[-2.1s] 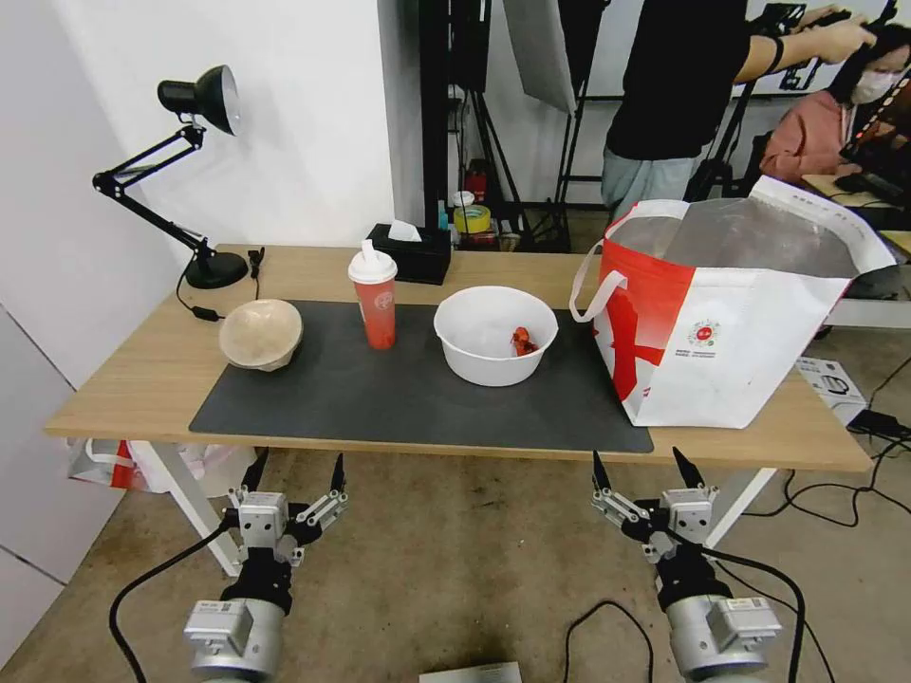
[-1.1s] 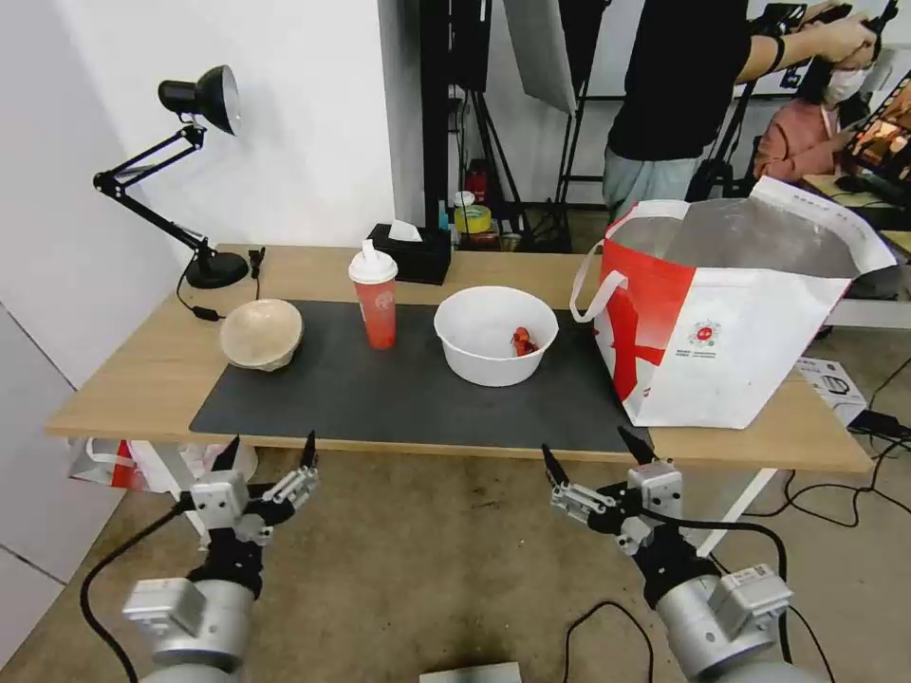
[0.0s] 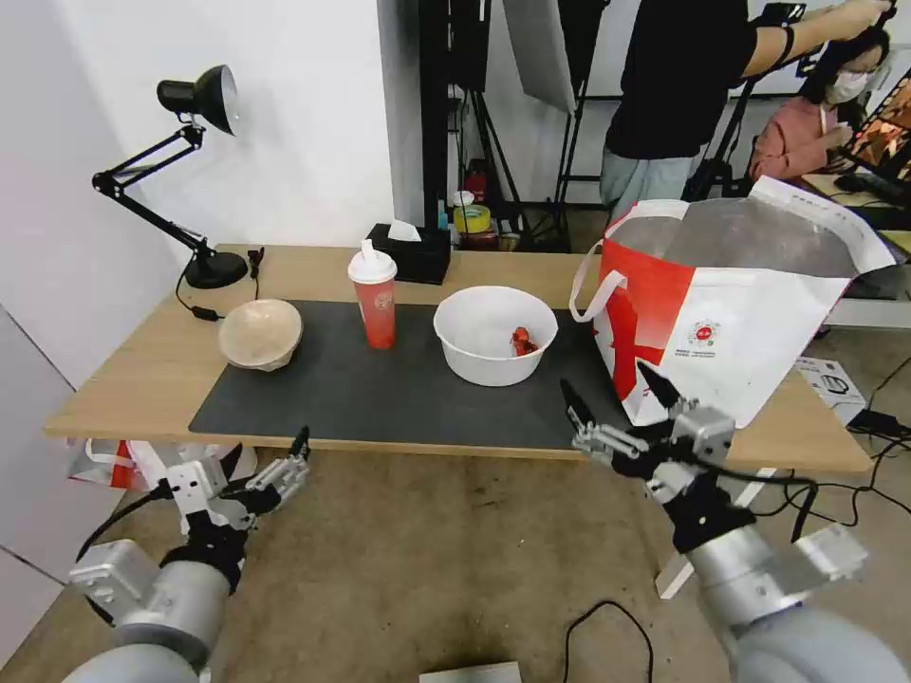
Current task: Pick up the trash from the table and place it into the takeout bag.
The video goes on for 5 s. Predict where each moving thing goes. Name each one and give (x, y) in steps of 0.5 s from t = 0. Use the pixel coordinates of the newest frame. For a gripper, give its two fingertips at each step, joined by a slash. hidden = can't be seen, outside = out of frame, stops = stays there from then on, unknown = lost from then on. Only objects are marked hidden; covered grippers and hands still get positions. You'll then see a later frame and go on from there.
robot's right gripper: (641, 364)/(565, 381) (612, 279)/(538, 311) (576, 242)/(510, 280) (534, 256)/(480, 295) (496, 253)/(448, 296) (495, 253)/(449, 293) (495, 288)/(446, 318) (496, 300)/(447, 329) (487, 304)/(440, 332) (478, 309)/(432, 337) (469, 311)/(424, 340)

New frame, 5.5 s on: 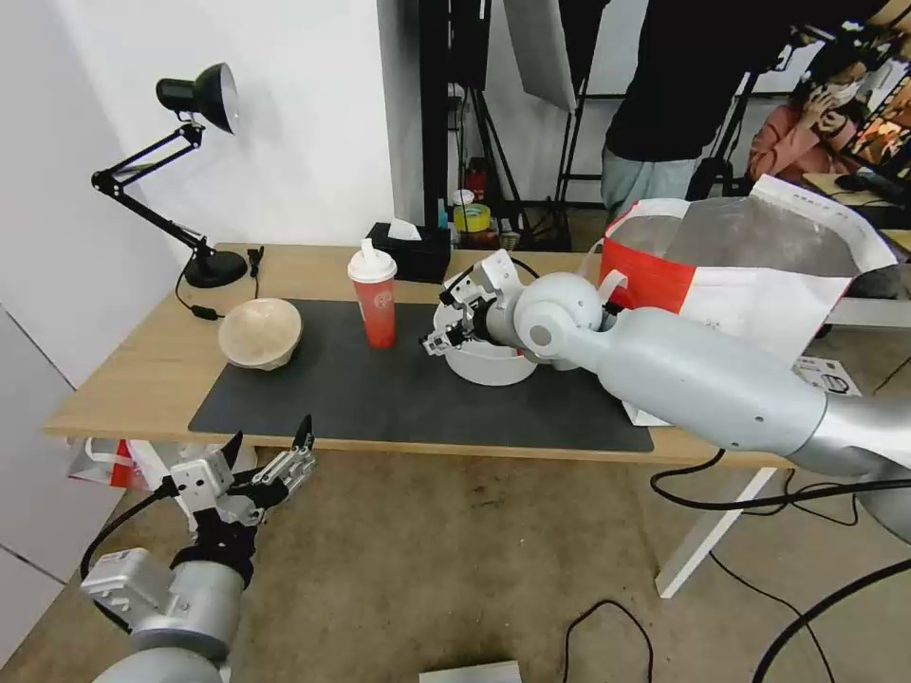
white plastic bowl: (494, 334) (494, 334) (494, 334) (494, 334) (494, 334) (494, 334) (494, 334) (493, 333) (492, 327) (492, 314) (503, 320)
robot's right gripper: (466, 313)/(422, 342) (479, 314)/(435, 344) (497, 322)/(454, 352) (499, 332)/(457, 361) (502, 337)/(461, 367) (498, 338)/(458, 368) (495, 335)/(456, 365) (485, 345)/(453, 369) (473, 358)/(462, 366) (465, 361)/(465, 361) (459, 350)/(459, 350)

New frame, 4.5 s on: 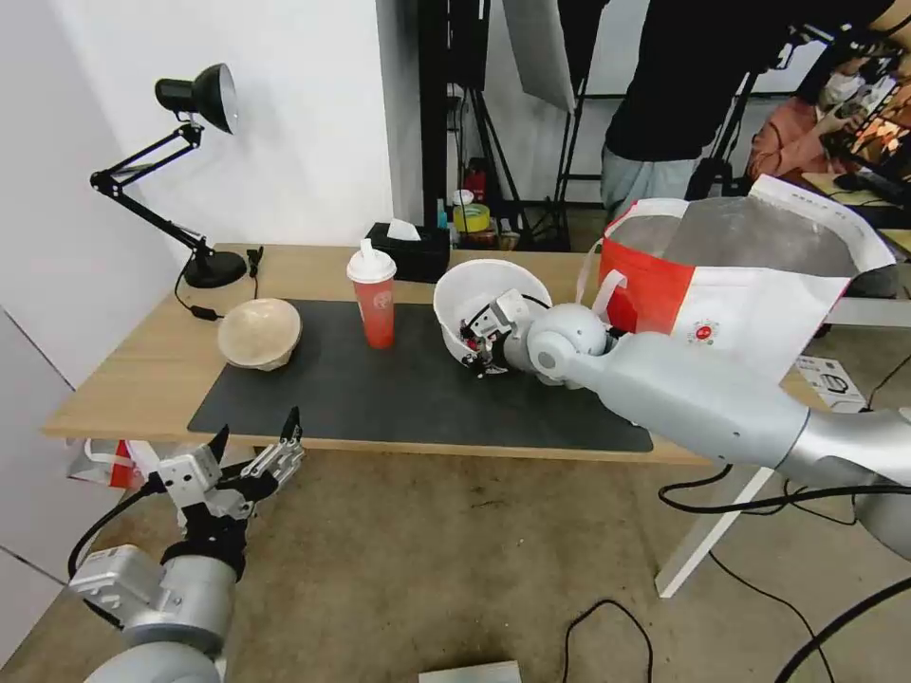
white plastic bowl: (492, 314) (503, 320) (501, 293) (492, 262) (499, 218) (511, 171) (585, 157) (641, 153) (669, 158) (690, 161) (699, 186)
robot's left gripper: (224, 433)/(296, 411) (222, 433)/(295, 410) (222, 431)/(294, 409) (223, 430)/(296, 409) (224, 429)/(296, 408) (224, 429)/(296, 408) (226, 426)/(298, 406) (236, 428)/(308, 410) (237, 425)/(309, 408) stops
robot's right gripper: (465, 361)/(465, 361) (459, 350)/(459, 350) (452, 313)/(452, 313) (441, 288)/(441, 288) (433, 238)/(432, 238) (456, 197)/(456, 197) (528, 180)/(528, 180) (583, 169)/(583, 169) (608, 172)/(607, 173) (624, 184)/(624, 184) (635, 206)/(635, 206)

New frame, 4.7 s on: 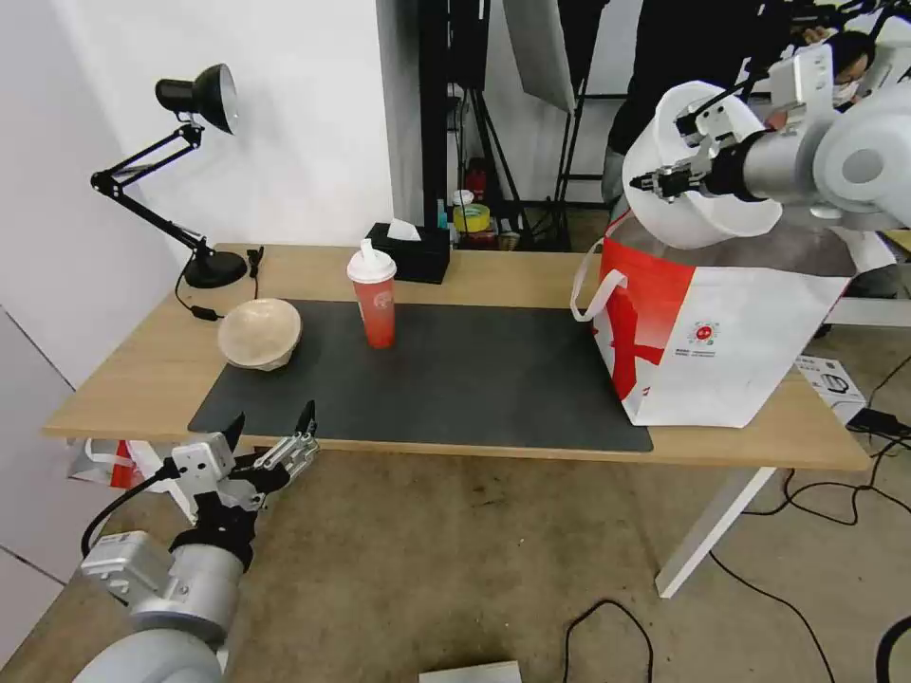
white plastic bowl: (700, 166) (697, 199) (689, 213) (671, 236) (653, 269) (659, 285) stops
red and white takeout bag: (722, 302) (722, 302) (722, 302) (711, 302) (702, 304) (715, 304) stops
robot's right gripper: (636, 182)/(635, 182) (636, 222)/(635, 222) (636, 234)/(636, 235) (625, 230)/(622, 231) (642, 212)/(608, 222) (660, 207)/(603, 226) (679, 178)/(619, 194) (690, 107)/(614, 127) (703, 133)/(606, 150) (729, 247)/(630, 251) (711, 351)/(616, 352)

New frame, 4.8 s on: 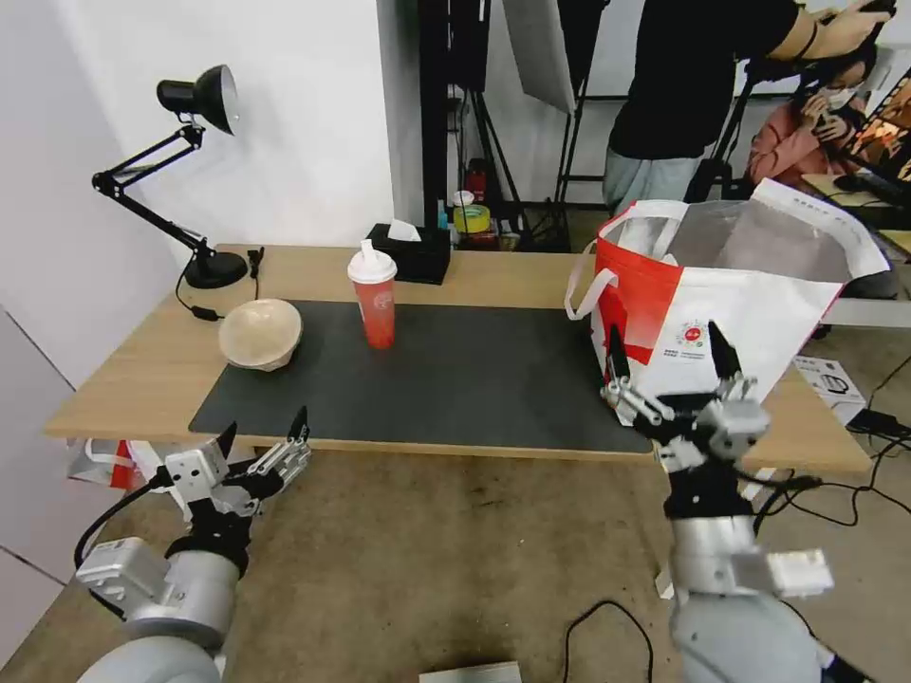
robot's left gripper: (233, 429)/(305, 410) (232, 431)/(304, 412) (232, 432)/(304, 413) (233, 428)/(305, 410) (234, 428)/(306, 409) (232, 431)/(304, 412) (228, 433)/(300, 413) (226, 435)/(299, 415) (218, 437)/(292, 416) stops
robot's right gripper: (710, 322)/(615, 326) (689, 383)/(598, 386) (674, 436)/(587, 436) (683, 464)/(595, 464) (683, 477)/(596, 474) (680, 477)/(595, 474) (630, 437)/(549, 453) (520, 343)/(453, 379) (480, 312)/(418, 336) (450, 267)/(385, 289) (454, 267)/(391, 283)

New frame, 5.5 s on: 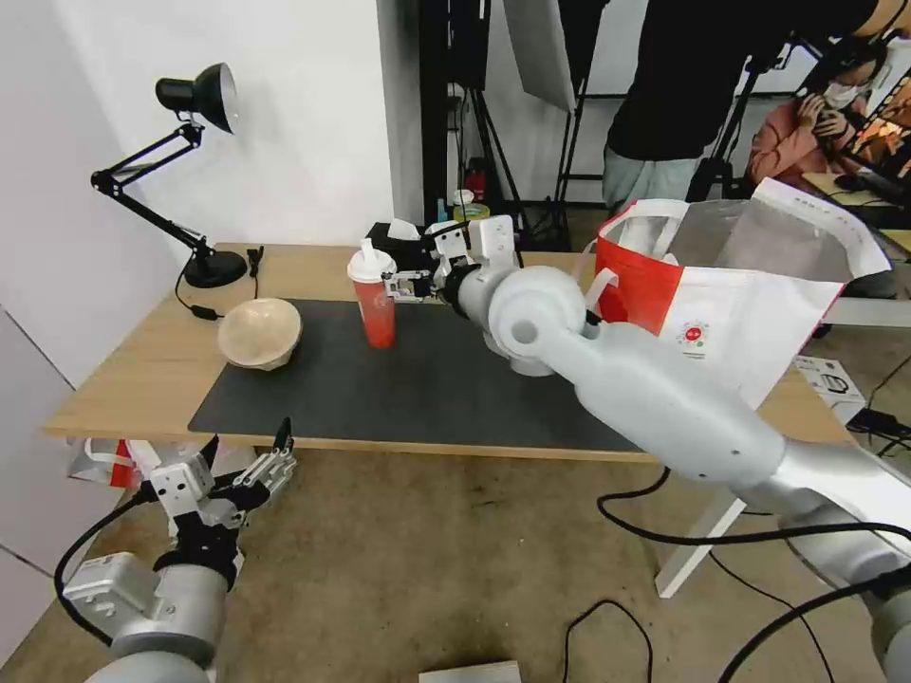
robot's right gripper: (443, 264)/(384, 276) (452, 265)/(397, 276) (442, 270)/(389, 284) (432, 263)/(380, 277) (417, 271)/(365, 287) (406, 273)/(355, 290) (401, 280)/(350, 296) (408, 286)/(358, 300) stops

